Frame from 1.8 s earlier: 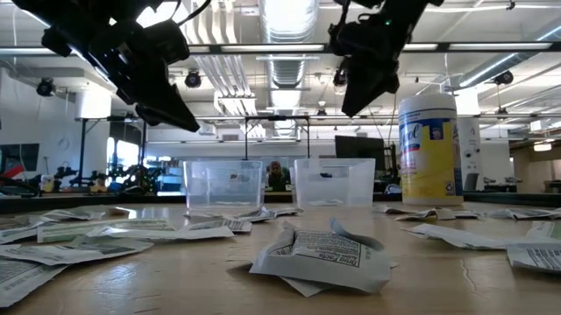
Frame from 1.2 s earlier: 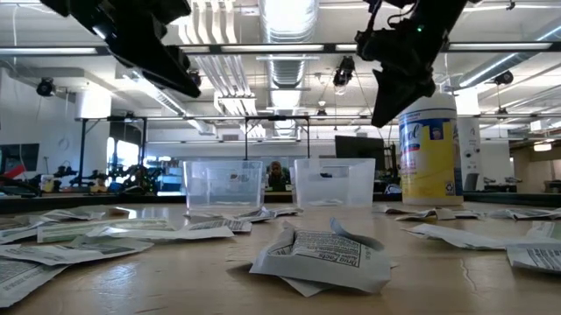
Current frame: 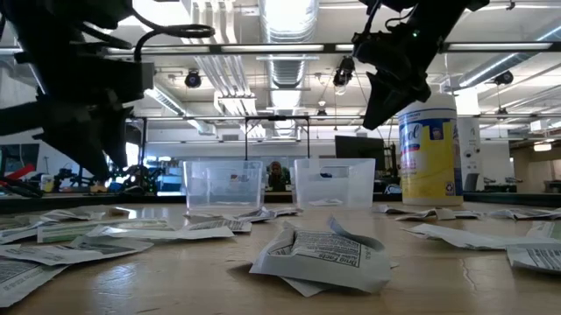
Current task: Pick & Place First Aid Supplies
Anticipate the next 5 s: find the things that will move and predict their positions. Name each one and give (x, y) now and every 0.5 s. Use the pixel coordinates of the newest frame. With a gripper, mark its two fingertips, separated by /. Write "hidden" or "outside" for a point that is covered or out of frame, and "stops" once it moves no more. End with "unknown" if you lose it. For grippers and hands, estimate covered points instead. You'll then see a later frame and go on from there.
beige wrapped bandage: (109, 211) (109, 211) (109, 211) (109, 211) (110, 211) (114, 210) (119, 205) (123, 200) (120, 211) stops
robot's left gripper: (123, 163)/(108, 176) (123, 182)/(109, 198) (124, 188)/(112, 206) (118, 191)/(108, 210) (116, 196)/(111, 205) (111, 203)/(111, 203) (121, 190)/(121, 190) (126, 148)/(126, 148) (133, 123)/(133, 123) (126, 158)/(117, 164) (122, 191)/(113, 199)

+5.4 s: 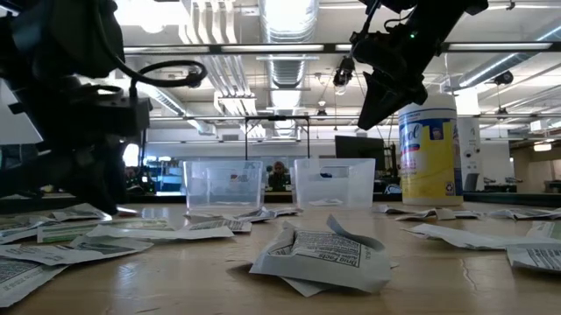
beige wrapped bandage: (120, 211) (120, 211) (120, 211) (122, 211) (132, 194) (152, 145) (183, 112) (213, 108) (227, 136) (235, 154) (230, 195)
robot's left gripper: (124, 199)/(115, 208) (123, 202)/(115, 212) (121, 205)/(117, 211) (123, 204)/(123, 204) (130, 173)/(130, 173) (147, 119)/(147, 119) (178, 55)/(178, 55) (207, 96)/(207, 96) (221, 124)/(221, 124) (232, 135)/(232, 136) (232, 136)/(231, 141)
robot's right gripper: (361, 127)/(363, 128) (360, 127)/(363, 128) (360, 127)/(363, 128) (360, 127)/(363, 128) (362, 126)/(364, 127) (369, 119)/(370, 121) (369, 117)/(371, 119) (369, 117)/(371, 119) (364, 109)/(365, 111) stops

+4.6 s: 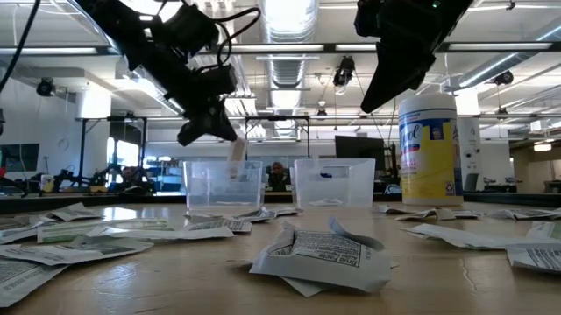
beige wrapped bandage: (237, 157) (229, 204) stops
small white packet: (425, 215) (425, 215) (425, 215) (425, 215) (425, 215) (425, 215) (425, 215) (425, 215) (425, 215) (425, 216) (422, 199)
robot's left gripper: (232, 137)/(232, 138) (232, 135)/(231, 141) (225, 107)/(226, 111) (219, 92)/(215, 92) (204, 109)/(198, 108) (206, 110)/(199, 109) (207, 109)/(201, 108) (206, 110)/(199, 110) (204, 119)/(198, 119) stops
robot's right gripper: (364, 109)/(365, 111) (371, 107)/(371, 109) (410, 90)/(408, 94) (424, 102)/(422, 107) (467, 129)/(455, 135) (480, 182)/(465, 181) (433, 194)/(422, 189) (421, 202)/(412, 196) (428, 208)/(419, 200) (434, 223)/(426, 215) (431, 222)/(429, 220)

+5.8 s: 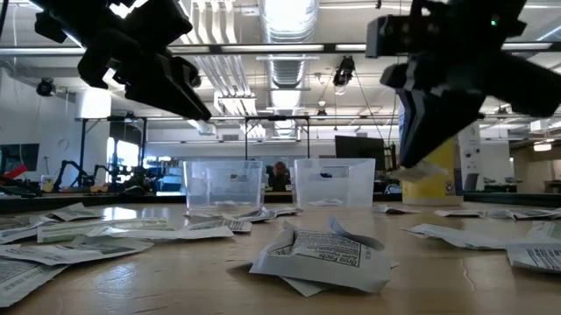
small white packet: (418, 171) (376, 122) (348, 103) (341, 132) (333, 161) (330, 177) (328, 190) (326, 203) stops
robot's left gripper: (207, 116)/(200, 116) (207, 116)/(200, 116) (205, 118)/(198, 119) (203, 120)/(197, 120) (202, 121)/(196, 121) (202, 121)/(196, 121) (172, 129)/(165, 129) (146, 127)/(141, 115) (139, 146)/(142, 128) (129, 188)/(134, 172) (123, 214)/(129, 200)
robot's right gripper: (404, 162)/(404, 162) (364, 85)/(364, 85) (324, 104)/(324, 104) (315, 143)/(315, 143) (315, 160)/(315, 160) (314, 158)/(318, 158) (332, 111)/(336, 114) (354, 96)/(356, 100) (356, 99)/(357, 102) (354, 94)/(355, 98) (354, 95)/(355, 98)

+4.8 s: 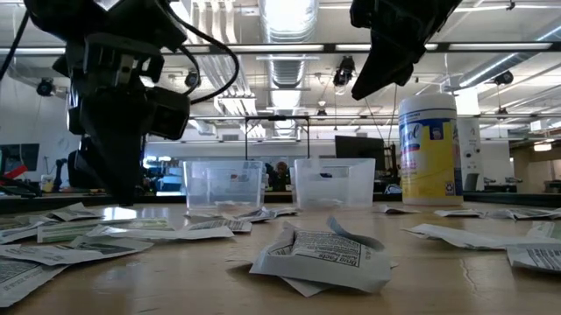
long green-printed packet: (104, 230) (104, 230) (104, 230) (99, 230) (94, 227) (104, 227) (114, 227) (124, 227) stops
robot's left gripper: (127, 202)/(132, 187) (119, 223)/(125, 209) (118, 228)/(122, 213) (116, 226)/(118, 219) (115, 210)/(115, 210) (160, 143)/(160, 142) (156, 161)/(156, 156) (139, 205)/(146, 188) (125, 224)/(132, 206) (120, 233)/(127, 213) (116, 234)/(122, 215)
robot's right gripper: (354, 95)/(355, 98) (354, 95)/(355, 98) (354, 95)/(355, 98) (354, 95)/(355, 98) (357, 93)/(357, 96) (372, 80)/(370, 83) stops

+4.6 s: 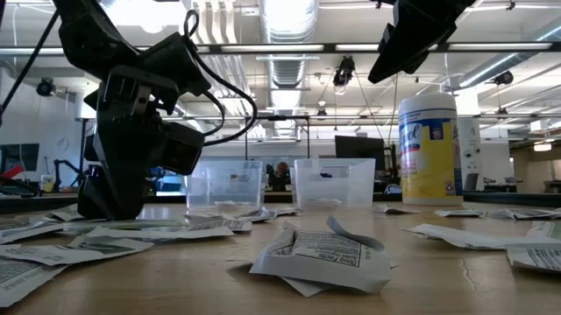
long green-printed packet: (125, 227) (125, 227) (125, 225) (126, 224) (129, 224) (129, 223) (135, 225) (144, 230) stops
robot's left gripper: (118, 235)/(126, 216) (115, 233)/(121, 215) (115, 230)/(120, 212) (111, 221)/(116, 201) (123, 224)/(127, 213) (126, 219)/(126, 219) (135, 173)/(135, 173) (143, 156)/(143, 156) (170, 145)/(170, 131) (153, 175)/(160, 144) (190, 165)/(181, 156)
robot's right gripper: (373, 77)/(372, 81) (373, 77)/(372, 80) (373, 77)/(372, 80) (373, 77)/(372, 81) (373, 77)/(372, 81) (373, 77)/(372, 81) (377, 75)/(375, 79) (382, 71)/(380, 75) stops

